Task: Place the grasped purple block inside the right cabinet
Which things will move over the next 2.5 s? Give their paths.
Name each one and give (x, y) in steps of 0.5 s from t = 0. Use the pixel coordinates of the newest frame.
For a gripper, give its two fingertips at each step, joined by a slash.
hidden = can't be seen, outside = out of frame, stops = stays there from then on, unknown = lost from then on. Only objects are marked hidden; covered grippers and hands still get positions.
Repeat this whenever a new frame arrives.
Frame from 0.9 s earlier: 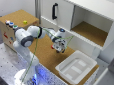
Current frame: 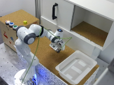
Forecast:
gripper: (60, 50)/(56, 47) (60, 49)/(58, 48) (65, 43)/(64, 42) (72, 38)/(71, 36) (80, 35)/(79, 33) (84, 34)/(83, 32)

